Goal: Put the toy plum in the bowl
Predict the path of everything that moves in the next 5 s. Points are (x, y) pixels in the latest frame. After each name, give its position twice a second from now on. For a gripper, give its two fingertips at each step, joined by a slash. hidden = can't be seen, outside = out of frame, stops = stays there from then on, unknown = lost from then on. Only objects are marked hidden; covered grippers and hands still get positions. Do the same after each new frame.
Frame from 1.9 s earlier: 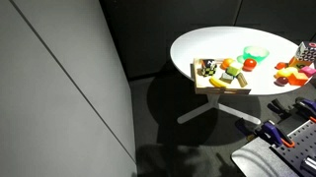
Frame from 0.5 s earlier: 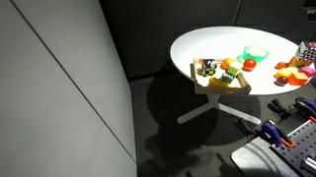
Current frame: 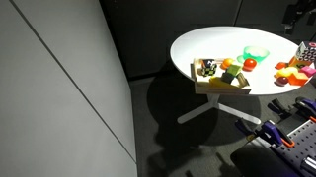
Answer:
gripper: (311, 25)/(291, 34) (296, 39)/(276, 45) (286, 48)/(267, 51) (285, 49)/(267, 51) (284, 51)/(266, 53) (281, 55)/(264, 57) (294, 58)/(276, 61) (304, 64)/(285, 68) (300, 71)/(283, 75) (298, 74)/(281, 79) (296, 75)/(280, 80)

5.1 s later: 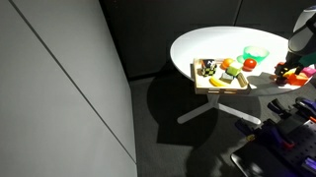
dark purple toy plum: (282, 81) (282, 81) (282, 81) (282, 81) (282, 81) (281, 81) (278, 73) (274, 66) (270, 58) (267, 54) (265, 51)
gripper: (296, 75)/(279, 80) (295, 76)/(278, 80) (292, 76)/(275, 80) (291, 77)/(275, 81) (291, 78)/(275, 83) (287, 80)/(277, 83) (286, 75)/(276, 77) (281, 68)/(270, 70) (276, 59)/(265, 61) (275, 51)/(264, 52) (271, 51)/(260, 51)

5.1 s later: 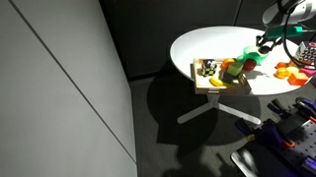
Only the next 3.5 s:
gripper: (270, 51)/(259, 51) (274, 49)/(257, 49) (274, 48)/(257, 49) (271, 45)/(255, 46) (274, 44)/(257, 45) (279, 40)/(260, 43) (284, 33)/(264, 36) (289, 26)/(269, 29)

